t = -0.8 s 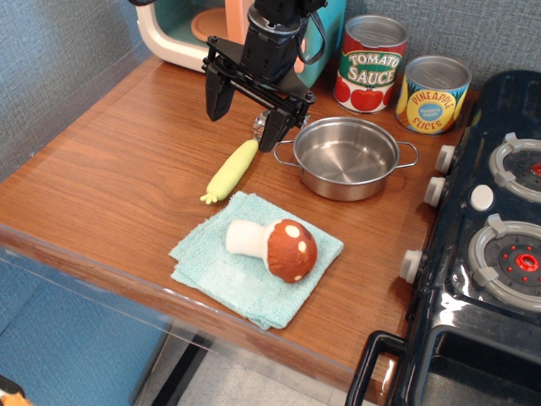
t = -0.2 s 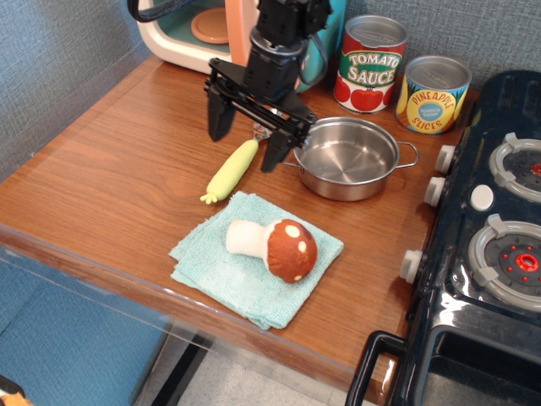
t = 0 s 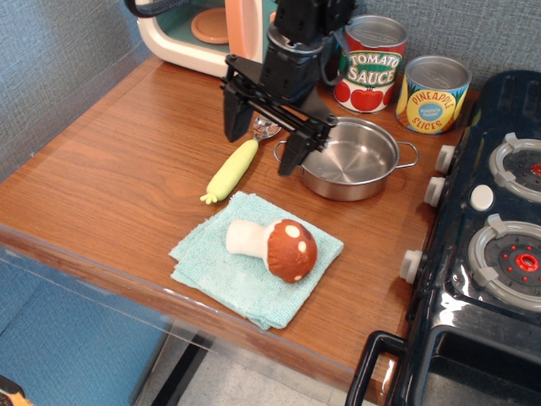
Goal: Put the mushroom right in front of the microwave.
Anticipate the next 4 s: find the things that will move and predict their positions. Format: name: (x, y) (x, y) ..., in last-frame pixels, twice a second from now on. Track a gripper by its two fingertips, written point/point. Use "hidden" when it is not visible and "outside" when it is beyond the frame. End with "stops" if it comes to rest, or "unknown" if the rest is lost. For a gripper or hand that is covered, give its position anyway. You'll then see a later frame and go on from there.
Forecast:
toy mushroom with brown cap: (273, 248) (273, 248) (273, 248) (266, 218) (260, 189) (236, 154) (202, 117) (181, 109) (175, 116)
black robot gripper: (232, 140)/(285, 174) (243, 181)/(298, 214) (251, 219)/(305, 255) (246, 201)/(292, 230) (241, 183)/(279, 205) (221, 154)/(253, 170) (190, 117)/(219, 129) (169, 106)/(205, 121) (160, 105)/(206, 125)

